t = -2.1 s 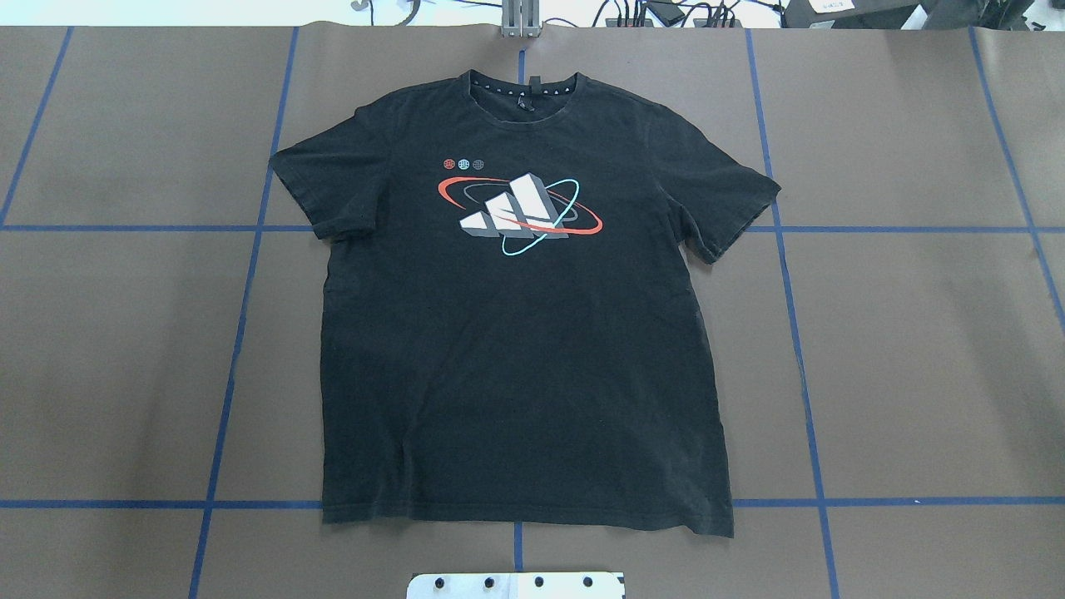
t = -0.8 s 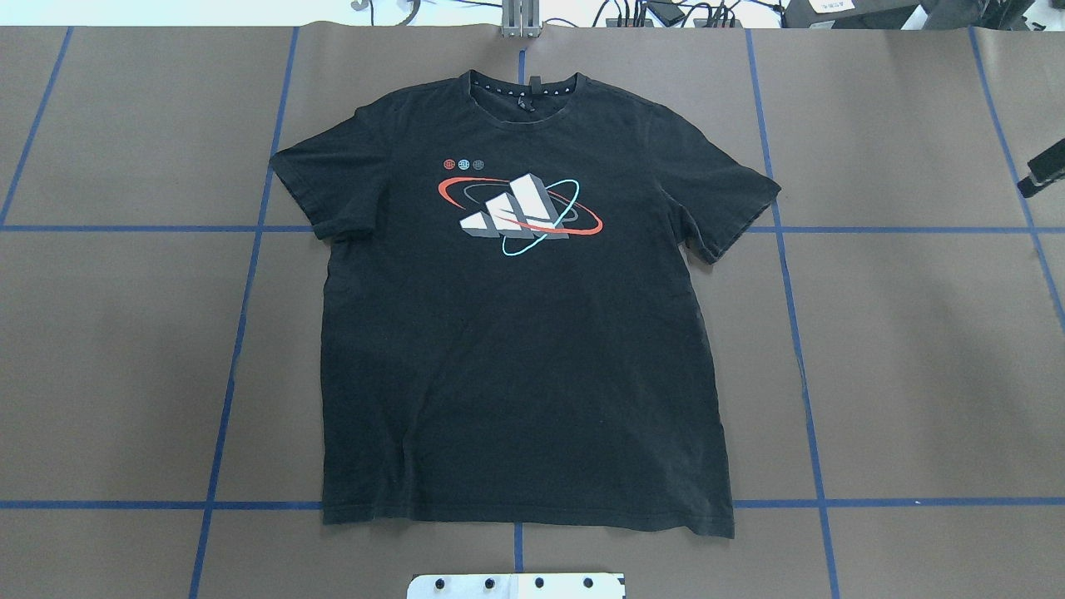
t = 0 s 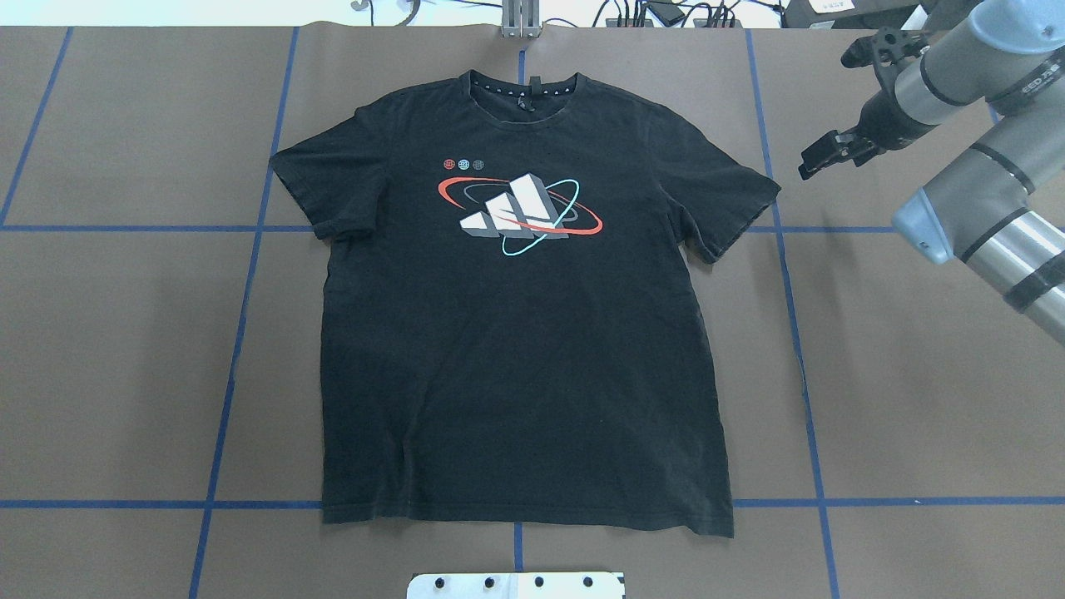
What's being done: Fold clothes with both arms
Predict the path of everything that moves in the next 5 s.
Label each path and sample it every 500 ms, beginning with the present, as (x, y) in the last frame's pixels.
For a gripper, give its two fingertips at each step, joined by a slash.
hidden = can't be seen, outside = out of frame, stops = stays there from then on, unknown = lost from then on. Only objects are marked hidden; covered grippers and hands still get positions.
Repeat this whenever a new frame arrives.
robot's left gripper: outside outside outside outside outside outside outside outside outside outside (52, 121)/(104, 125)
robot's right gripper: (805, 173)/(854, 161) (762, 180)/(805, 166) (753, 187)/(788, 176) (750, 191)/(779, 181) (762, 186)/(762, 186) (724, 167)/(724, 167) (623, 162)/(624, 162) (582, 138)/(582, 137) (566, 132)/(566, 132) (549, 139)/(577, 136) (583, 162)/(640, 164)

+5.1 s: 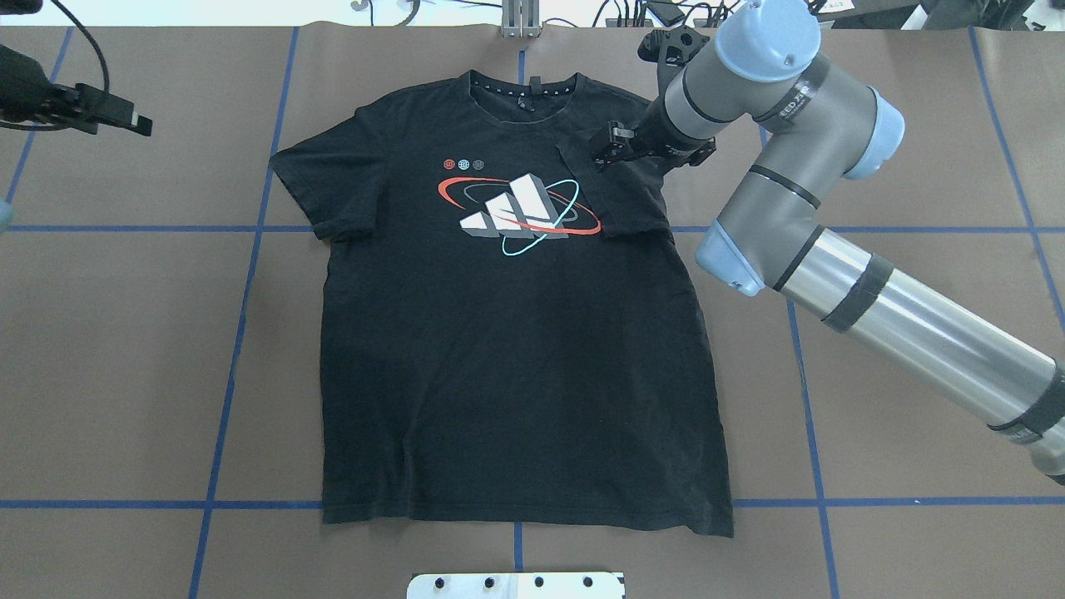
robot's left gripper: (91, 126)/(142, 129) (198, 137)/(247, 140) (241, 145)/(286, 147) (249, 145)/(290, 147) (260, 153)/(298, 155) (267, 159)/(300, 162) (271, 161)/(298, 163) (288, 159)/(288, 159) (319, 147)/(320, 147) (413, 123)/(413, 123) (478, 131)/(478, 130)
robot's right gripper: (597, 166)/(654, 168) (630, 184)/(689, 187) (635, 189)/(695, 193) (635, 191)/(695, 194) (635, 191)/(695, 194) (636, 190)/(696, 194) (635, 191)/(695, 194) (635, 190)/(696, 194) (637, 191)/(697, 194) (640, 192)/(700, 195) (646, 190)/(706, 194)

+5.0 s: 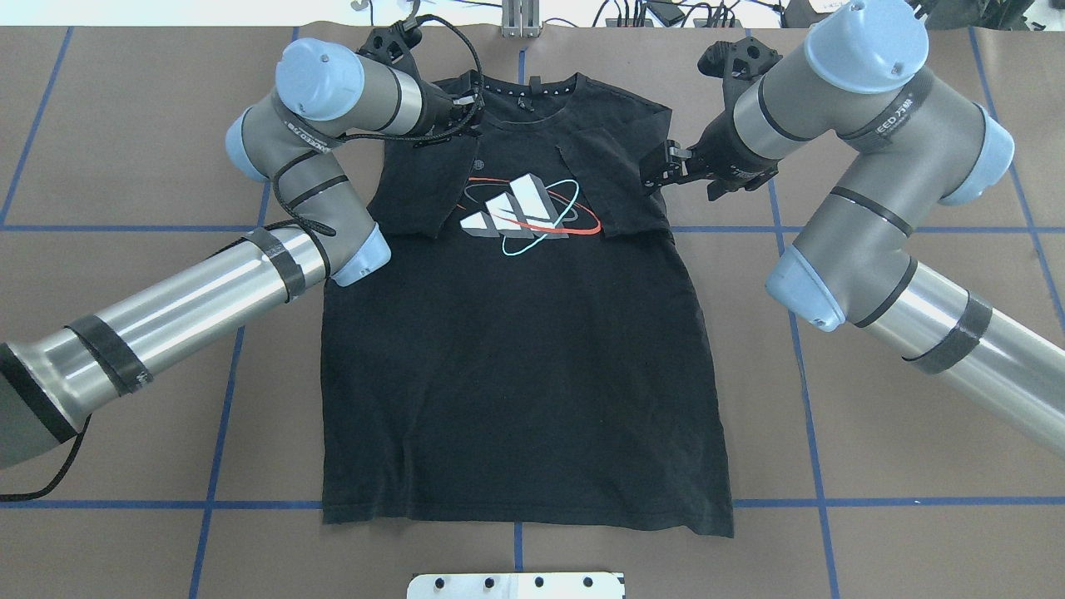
robot's left gripper: (477, 130)/(477, 130) (480, 135)/(496, 127) (434, 172)/(478, 145) (350, 245)/(401, 216) (293, 371)/(346, 348) (322, 473)/(374, 450) (326, 499)/(375, 479) (323, 512)/(372, 493) (323, 517)/(369, 499) (330, 520)/(369, 505) (350, 515)/(353, 514)
robot's right gripper: (646, 190)/(706, 194) (649, 189)/(709, 193) (645, 201)/(705, 214) (682, 267)/(743, 285) (677, 333)/(740, 349) (676, 345)/(739, 362) stops

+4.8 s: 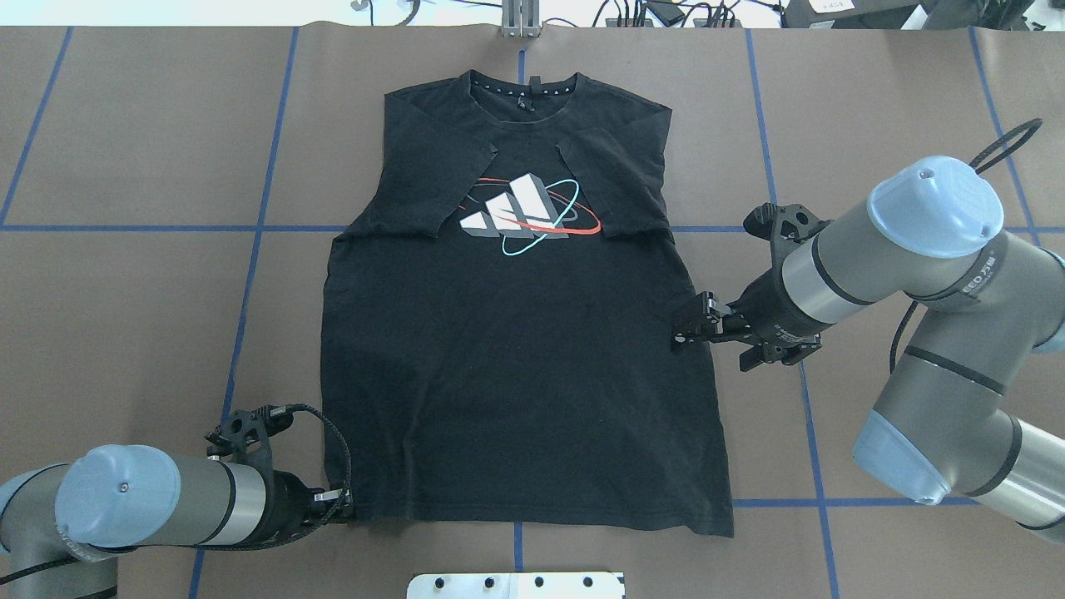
robot's right gripper: (675, 347)/(738, 363) (682, 352)/(745, 367) (686, 394)/(750, 406) (671, 451)/(736, 457) (675, 489)/(740, 493) (679, 506)/(736, 508) (682, 512)/(734, 513) (689, 514)/(743, 516) (692, 518)/(741, 519) (708, 524)/(718, 525) (711, 526)/(712, 526)

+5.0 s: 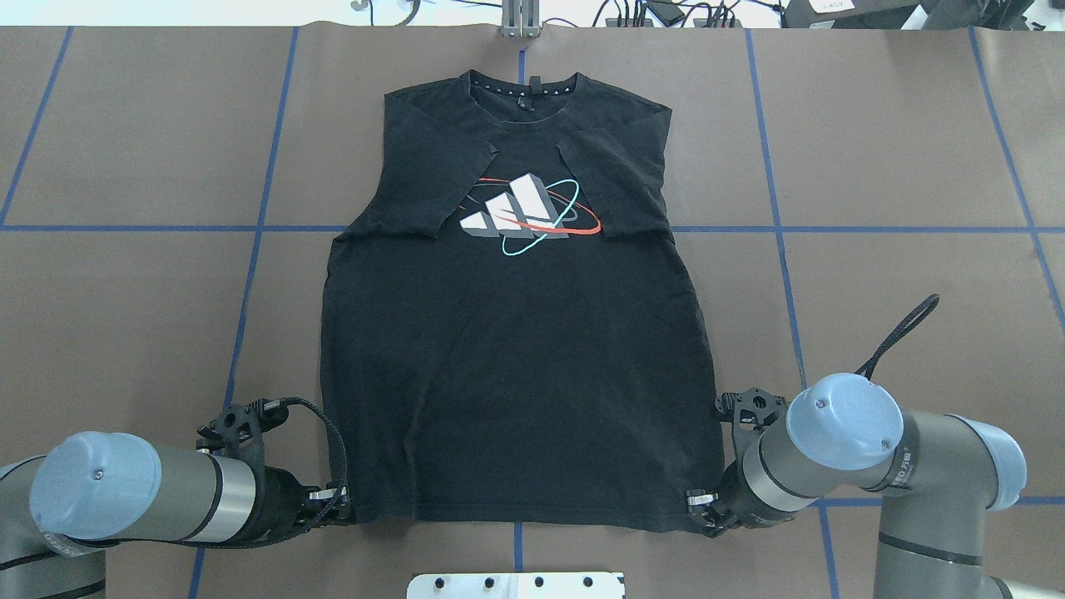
black printed t-shirt: (522, 313) (519, 316) (509, 333) (524, 355) (529, 362) (524, 323) (521, 285) (517, 265) (524, 239) (517, 227) (512, 212)
robot's left gripper: (353, 516)/(353, 516) (327, 514)/(328, 513) (285, 524)/(285, 524) (296, 538)/(297, 538) (319, 565)/(320, 564) (325, 476)/(325, 476) (307, 334)/(308, 333) (285, 237)/(285, 236) (337, 188)/(338, 187) (336, 117)/(337, 117) (332, 98)/(332, 97)
robot's right gripper: (711, 526)/(712, 526) (716, 512)/(718, 512) (749, 531)/(751, 531) (785, 559)/(787, 559) (763, 538)/(765, 538) (725, 388)/(726, 388) (718, 271)/(720, 271) (733, 187)/(734, 188) (724, 152)/(725, 153) (718, 142)/(719, 143) (716, 133)/(718, 134)

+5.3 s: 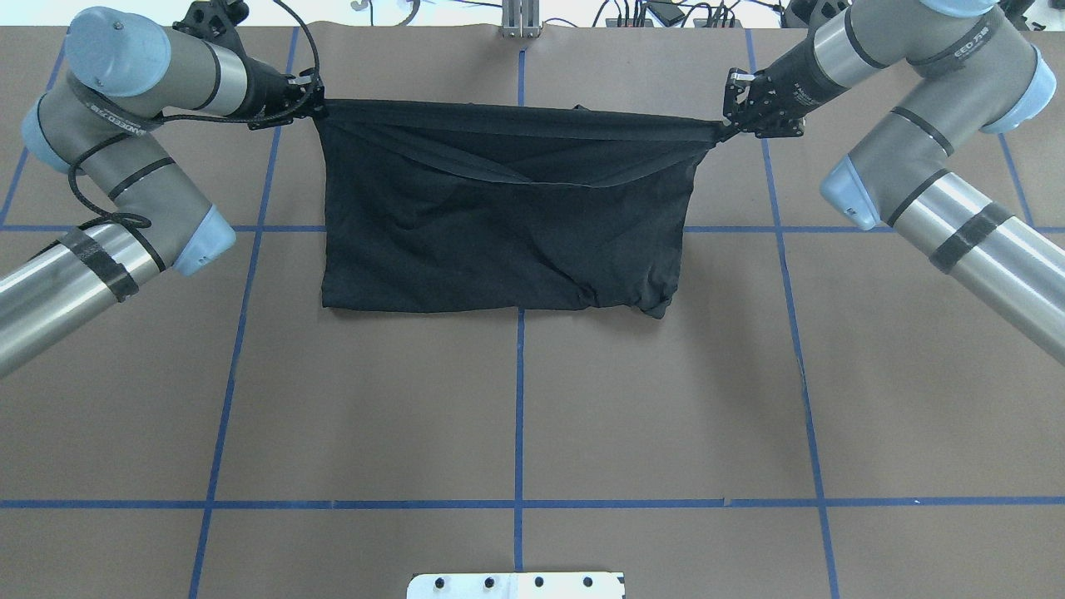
black printed t-shirt: (509, 205) (510, 208) (510, 211) (511, 214) (514, 197) (517, 178) (517, 173) (515, 174) stops
robot's left gripper: (325, 112)/(325, 111) (341, 116)/(342, 116) (363, 113)/(364, 112) (379, 131)/(380, 130) (357, 115)/(358, 115) (297, 97)/(298, 97) (300, 90)/(300, 90) (337, 92)/(338, 91) (358, 112)/(359, 112) stops
robot's right gripper: (717, 135)/(718, 135) (716, 131)/(717, 132) (693, 124)/(694, 125) (678, 132)/(679, 133) (693, 121)/(694, 122) (757, 116)/(758, 117) (764, 109)/(766, 110) (724, 101)/(725, 102) (702, 109)/(703, 110) stops

